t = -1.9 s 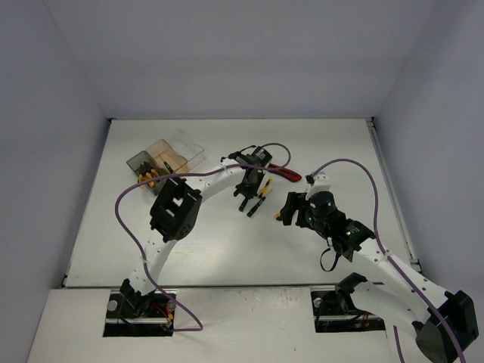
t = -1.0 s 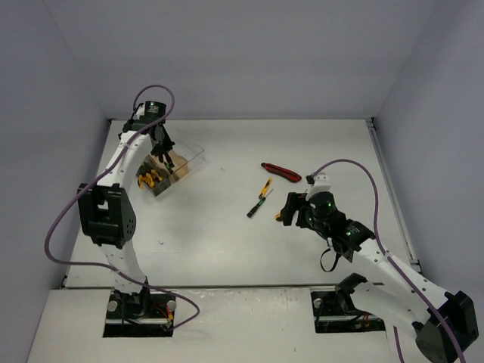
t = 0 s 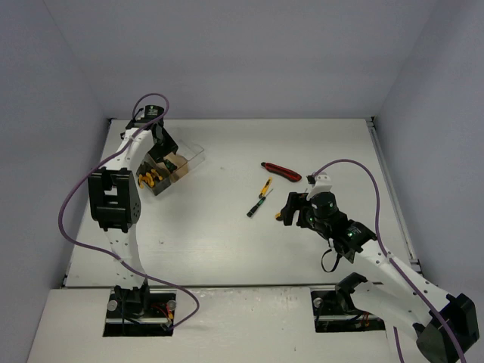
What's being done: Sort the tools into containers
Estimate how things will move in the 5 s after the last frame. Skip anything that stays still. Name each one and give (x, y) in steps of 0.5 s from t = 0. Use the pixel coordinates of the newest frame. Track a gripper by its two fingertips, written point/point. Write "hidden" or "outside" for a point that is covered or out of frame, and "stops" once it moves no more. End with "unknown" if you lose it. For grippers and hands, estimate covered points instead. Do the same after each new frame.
green and black screwdriver: (259, 203) (259, 203) (258, 203) (253, 202) (204, 164) (180, 160) (167, 162) stops
robot's left gripper: (168, 160)/(175, 155) (237, 177)/(248, 178) (251, 211)/(261, 216) (252, 210)/(253, 210) (210, 164)/(211, 164) (180, 167)/(181, 166) (171, 162)/(173, 161) (169, 166)/(178, 160) (171, 147)/(186, 144) (157, 193)/(175, 193) (152, 188)/(171, 187)
robot's right gripper: (282, 211)/(301, 210) (283, 210)/(302, 209) (283, 211)/(302, 210) (283, 211)/(302, 210) (283, 211)/(302, 211) (283, 211)/(302, 211) (283, 211)/(302, 211) (283, 211)/(303, 211) (296, 214)/(310, 218) (295, 205)/(305, 209) (293, 206)/(301, 209)

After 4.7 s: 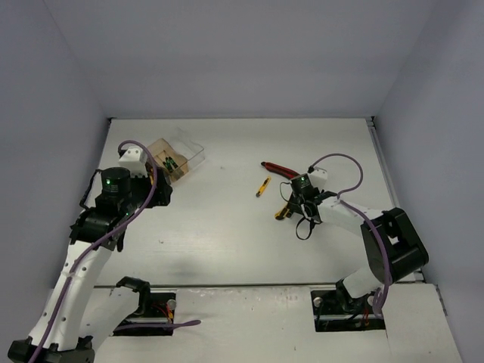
green and black screwdriver: (297, 204) (299, 203) (296, 197) (281, 185) (274, 186) (271, 181) (214, 162) (171, 155) (169, 161) stops
robot's left gripper: (151, 189)/(171, 188) (154, 187)/(172, 186) (188, 184)/(204, 184) (248, 182)/(263, 183) (268, 181)/(282, 181) (279, 180)/(280, 180) (198, 149)/(198, 149) (171, 150)/(171, 150) (161, 162)/(170, 153) (200, 149)/(214, 147) (248, 178)/(260, 184)
robot's right gripper: (293, 206)/(302, 209) (296, 208)/(299, 210) (293, 200)/(294, 200) (279, 193)/(280, 193) (274, 193)/(276, 192) (272, 193)/(278, 191) (275, 194)/(289, 191) (276, 201)/(290, 198) (278, 204)/(293, 202) (287, 204)/(301, 205) (289, 206)/(303, 208)

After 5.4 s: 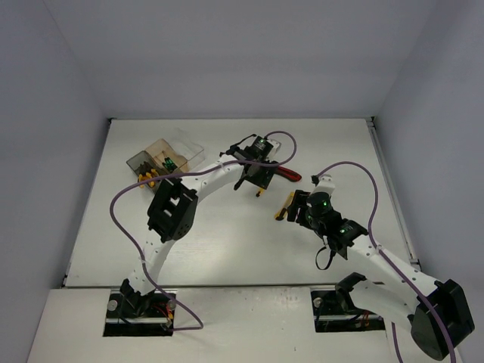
small yellow utility knife: (263, 187) (262, 186) (245, 173) (211, 154) (189, 150) stops
large yellow utility knife: (285, 206) (285, 206) (285, 206) (285, 206) (285, 206) (285, 206) (285, 206) (285, 206) (285, 206) (283, 206) (257, 189)
robot's left gripper: (253, 180)/(265, 185) (256, 187)/(264, 191) (251, 189)/(252, 190) (187, 143)/(188, 143) (191, 150)/(193, 149) (189, 149)/(202, 143) (253, 184)/(267, 189) (249, 190)/(264, 195) (277, 200)/(290, 207) (279, 204)/(290, 209) (261, 203)/(264, 204)
robot's right gripper: (288, 209)/(302, 211) (288, 211)/(302, 213) (288, 211)/(302, 213) (288, 211)/(302, 213) (289, 213)/(302, 215) (290, 213)/(303, 215) (293, 214)/(307, 217) (295, 208)/(309, 213) (316, 200)/(328, 207) (316, 206)/(328, 213) (315, 207)/(328, 215)

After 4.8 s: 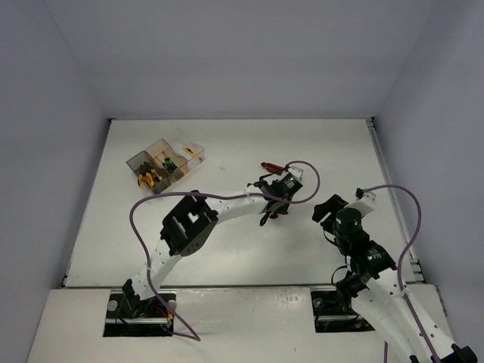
large yellow utility knife: (280, 206) (222, 165) (187, 140) (183, 145) (182, 152) stops
red and black utility knife: (281, 172) (281, 172) (281, 172) (281, 172) (281, 172) (273, 177) (263, 183) (243, 198) (222, 205) (216, 205) (216, 201)
robot's left gripper: (279, 206)/(281, 207) (228, 173)/(231, 173) (191, 139)/(193, 137) (184, 146)/(188, 140) (180, 145)/(190, 135) (160, 158)/(175, 155) (165, 207)/(180, 207) (176, 208)/(188, 204) (195, 201)/(207, 197) (198, 192)/(208, 187) (211, 192)/(214, 191)
robot's right gripper: (316, 207)/(328, 215) (314, 209)/(327, 217) (309, 212)/(322, 218) (306, 215)/(319, 220) (292, 185)/(309, 187) (276, 168)/(293, 163) (275, 177)/(285, 173) (243, 203)/(248, 200) (214, 208)/(220, 204) (213, 209)/(219, 206) (214, 212)/(220, 208)

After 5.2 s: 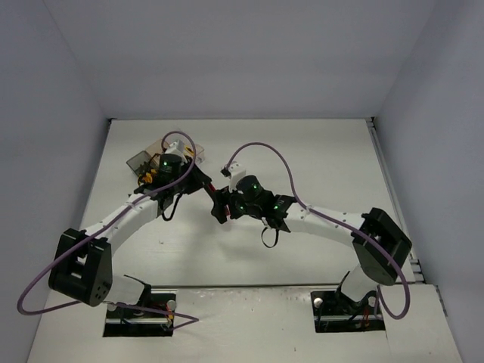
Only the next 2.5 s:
red and black utility knife: (216, 197) (187, 140) (178, 137) (182, 144) stops
robot's left gripper: (207, 180)/(208, 179) (177, 121)/(178, 120) (169, 126)/(170, 125) (173, 136)/(183, 130) (123, 117)/(144, 109) (95, 191)/(123, 183)
robot's right gripper: (213, 211)/(227, 203) (238, 209)/(256, 200) (244, 217)/(263, 208) (244, 219)/(263, 210) (257, 202)/(281, 194) (292, 187)/(321, 185)

